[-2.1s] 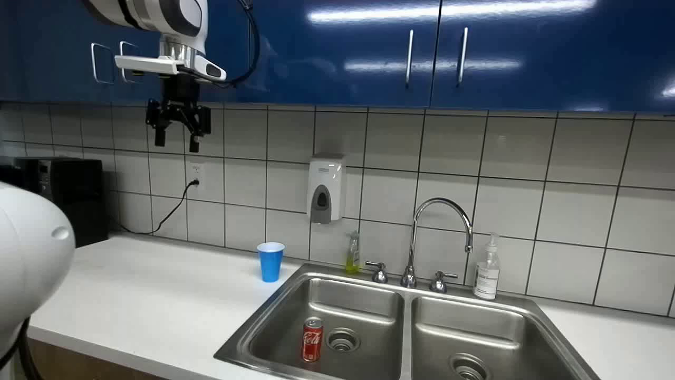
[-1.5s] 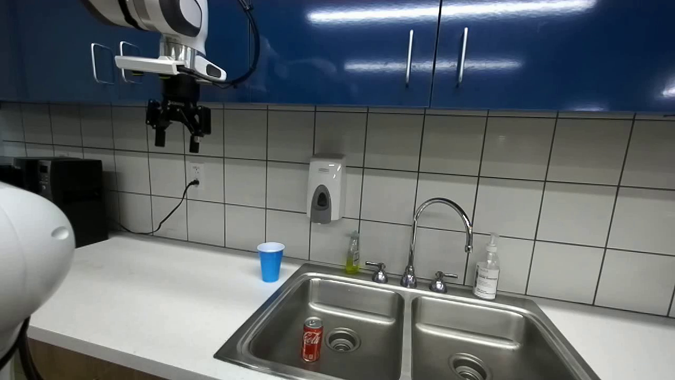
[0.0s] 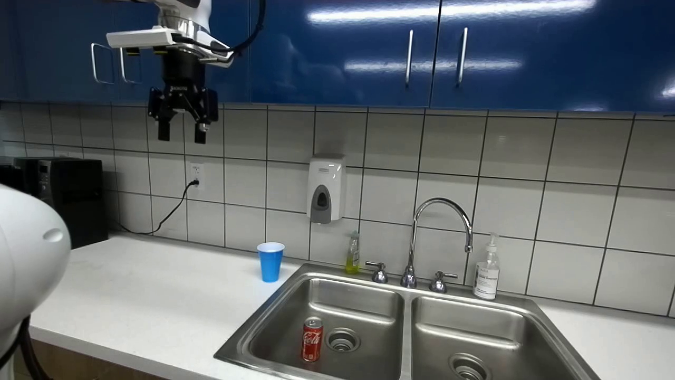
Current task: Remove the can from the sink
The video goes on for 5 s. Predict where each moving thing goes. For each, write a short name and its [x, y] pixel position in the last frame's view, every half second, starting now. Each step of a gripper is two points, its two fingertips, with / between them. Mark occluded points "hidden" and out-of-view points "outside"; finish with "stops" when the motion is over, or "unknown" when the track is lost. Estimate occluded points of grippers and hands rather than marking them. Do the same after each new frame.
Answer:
gripper: [202, 143]/[166, 141] [215, 168]/[182, 164] [236, 208]/[206, 200] [247, 244]/[220, 234] [261, 269]/[235, 258] [285, 288]/[260, 278] [302, 302]/[278, 291] [303, 301]/[279, 291] [303, 307]/[279, 296] [309, 321]/[285, 309] [313, 328]/[289, 317]

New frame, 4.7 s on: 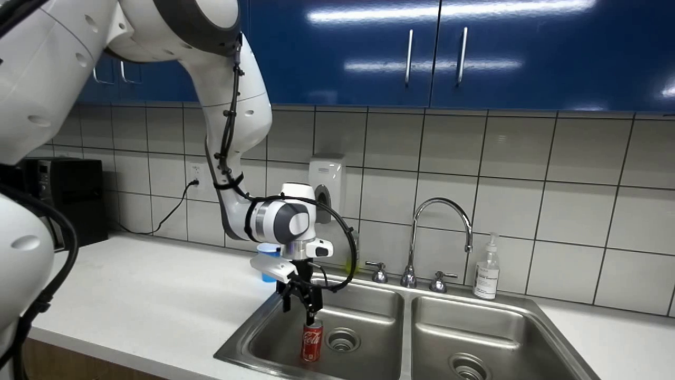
red Coca-Cola can: [312, 340] [312, 340] [312, 340] [312, 340] [312, 340] [312, 340] [312, 341] [312, 339] [314, 328] [319, 315] [323, 305]
gripper: [310, 324]/[287, 313] [314, 329]/[291, 318] [316, 331]/[294, 320] [320, 339]/[298, 327] [323, 339]/[301, 328] [325, 338]/[303, 328] [323, 342]/[308, 335] [323, 343]/[308, 335] [324, 327]/[310, 321] [330, 318]/[316, 311] [333, 307]/[319, 300]

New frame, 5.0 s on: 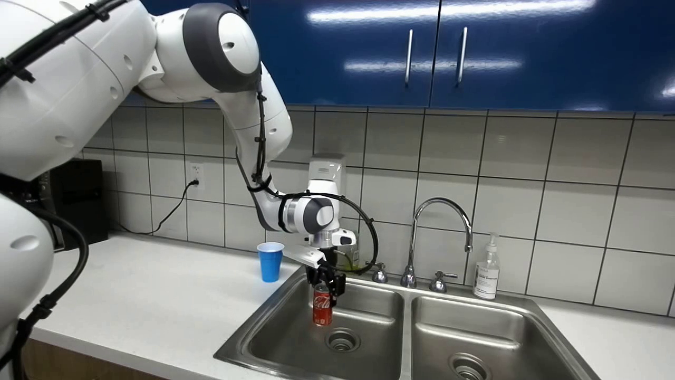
red Coca-Cola can: [323, 305] [314, 299] [299, 296] [274, 292] [248, 286] [226, 286] [208, 285] [205, 289] [205, 293] [209, 297] [212, 299]
gripper: [333, 307]/[319, 300] [326, 300]/[311, 294] [311, 297]/[295, 291] [287, 292]/[269, 287] [262, 286]/[243, 282] [240, 287]/[219, 283] [222, 286]/[201, 282] [216, 290]/[195, 285] [218, 294]/[196, 290] [223, 295]/[202, 293] [227, 296]/[205, 295]

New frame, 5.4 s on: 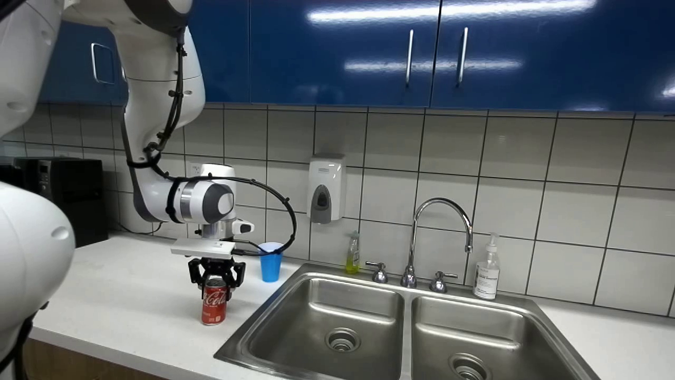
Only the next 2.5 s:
gripper: [228, 299]/[206, 298] [233, 297]/[202, 296] [236, 291]/[204, 290] [240, 279]/[208, 278] [251, 271]/[220, 269] [262, 269]/[230, 265]

